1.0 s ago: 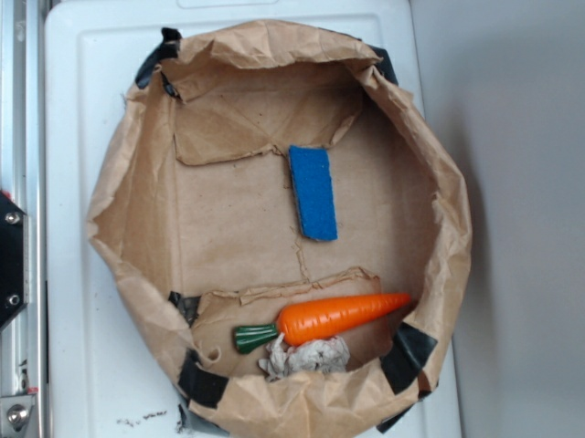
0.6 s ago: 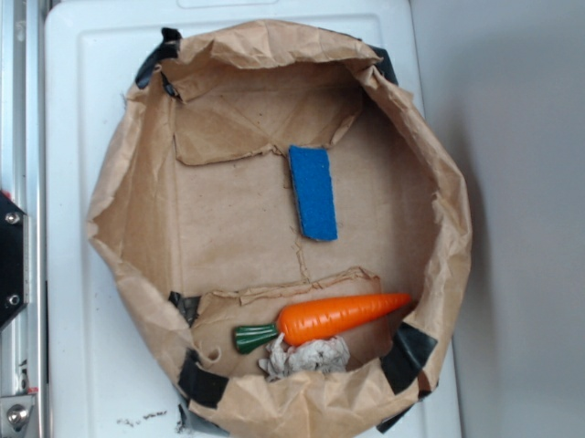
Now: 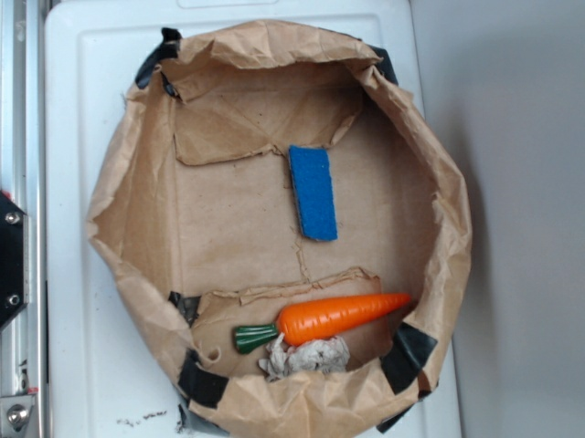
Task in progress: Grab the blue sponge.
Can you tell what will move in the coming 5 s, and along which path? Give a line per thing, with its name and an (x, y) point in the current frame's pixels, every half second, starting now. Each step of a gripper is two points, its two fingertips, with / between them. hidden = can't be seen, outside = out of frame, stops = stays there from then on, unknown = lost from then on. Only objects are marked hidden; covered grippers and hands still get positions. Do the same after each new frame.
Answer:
blue sponge: (314, 193) (314, 193) (314, 193) hidden hidden hidden (314, 193) (314, 193) (317, 194) (326, 197) (337, 200)
robot's right gripper: outside (145, 215)/(154, 343) (190, 199)/(213, 300) (191, 193)/(213, 292) (214, 198)/(238, 295) (281, 205)/(312, 294) (274, 177)/(333, 243) (260, 171)/(344, 189) (260, 171)/(344, 188) (282, 180)/(360, 192) (301, 195)/(372, 209)

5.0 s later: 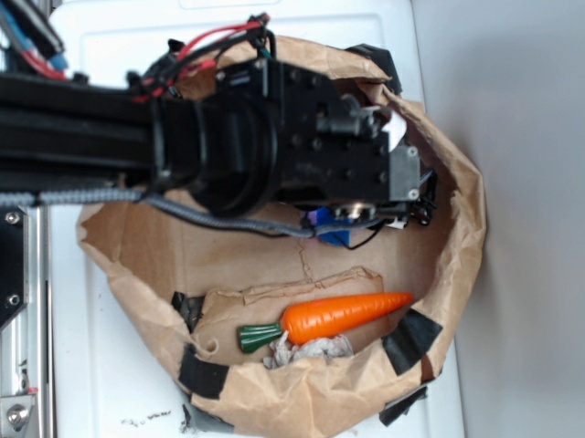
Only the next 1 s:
blue sponge: (337, 200) (326, 202) (292, 188)
robot's right gripper: (301, 195)/(372, 209) (301, 199)/(352, 212) (258, 177)/(317, 201)

